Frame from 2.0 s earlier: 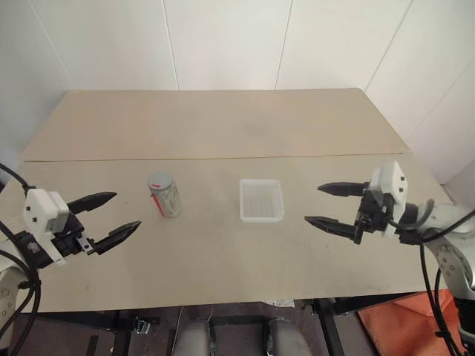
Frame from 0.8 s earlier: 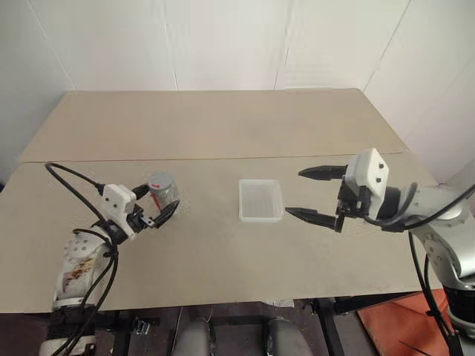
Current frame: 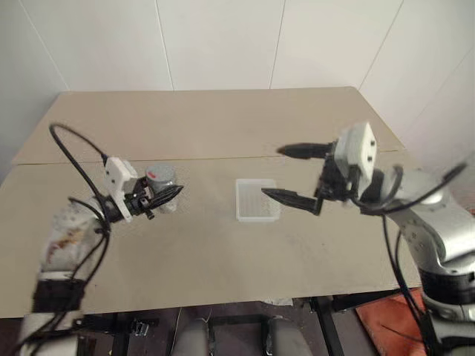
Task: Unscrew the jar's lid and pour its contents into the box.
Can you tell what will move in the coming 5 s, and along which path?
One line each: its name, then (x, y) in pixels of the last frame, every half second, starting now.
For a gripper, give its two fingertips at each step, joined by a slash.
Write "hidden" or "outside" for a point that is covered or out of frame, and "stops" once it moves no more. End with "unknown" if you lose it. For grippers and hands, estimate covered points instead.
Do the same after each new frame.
silver jar with red stripe: (164, 191) (212, 177) (217, 178) (215, 181) (209, 175) (215, 175) (215, 177) (215, 179) (215, 179) (209, 179) (204, 179)
grey lid with red mark: (160, 174) (211, 151) (216, 152) (214, 154) (206, 150) (212, 150) (213, 152) (213, 155) (213, 153) (206, 154) (202, 155)
left gripper: (170, 173)/(183, 186) (230, 159)/(229, 179) (235, 160)/(237, 180) (233, 163)/(236, 186) (228, 158)/(230, 177) (232, 156)/(234, 177) (232, 158)/(233, 179) (233, 161)/(234, 181) (232, 160)/(234, 181) (226, 161)/(228, 180) (222, 162)/(225, 179)
right gripper: (276, 151)/(260, 189) (214, 130)/(200, 167) (211, 134)/(200, 165) (204, 143)/(209, 174) (233, 140)/(231, 175) (213, 129)/(200, 163) (207, 128)/(191, 162) (210, 130)/(196, 166) (215, 126)/(198, 161) (237, 128)/(219, 158) (252, 133)/(235, 162)

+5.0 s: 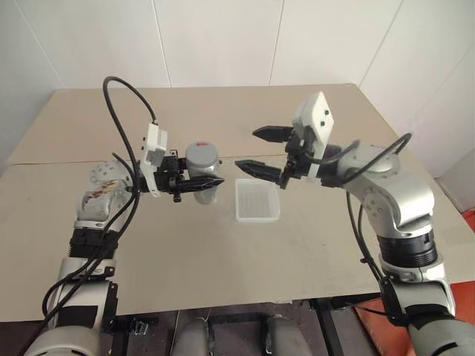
silver jar with red stripe: (204, 179) (213, 178) (212, 177) (211, 178) (211, 179) (211, 181) (209, 183) (206, 190) (196, 173) (203, 159) (235, 140)
grey lid with red mark: (202, 155) (210, 153) (209, 151) (209, 153) (209, 154) (209, 156) (213, 149) (225, 129) (292, 151) (301, 204) (303, 204)
left gripper: (222, 162)/(225, 179) (230, 160)/(232, 179) (229, 159)/(230, 179) (228, 160)/(230, 180) (229, 161)/(230, 181) (228, 164)/(229, 184) (227, 168)/(228, 188) (224, 177)/(225, 197) (212, 159)/(217, 177) (207, 147)/(222, 159) (246, 138)/(255, 130)
right gripper: (252, 133)/(235, 162) (215, 131)/(197, 162) (218, 132)/(201, 165) (229, 140)/(214, 175) (215, 136)/(201, 172) (208, 139)/(193, 172) (208, 136)/(198, 160) (219, 116)/(212, 142) (292, 139)/(277, 155) (301, 197)/(287, 207) (314, 188)/(297, 209)

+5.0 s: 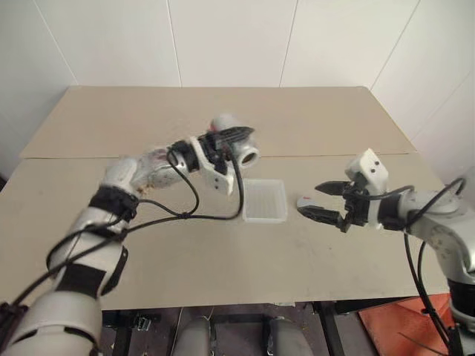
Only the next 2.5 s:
silver jar with red stripe: (235, 140) (264, 145) (240, 126) (192, 156) (190, 175) (189, 185)
brown almond: hidden (261, 182) (269, 203) stops
left gripper: (246, 138)/(255, 130) (278, 154)/(285, 150) (252, 128)/(260, 118) (187, 145)/(209, 151) (181, 167)/(203, 179) (165, 194)/(189, 212)
right gripper: (314, 188)/(297, 209) (307, 174)/(292, 200) (306, 175)/(289, 200) (293, 165)/(274, 185) (294, 166)/(275, 187) (300, 168)/(280, 191)

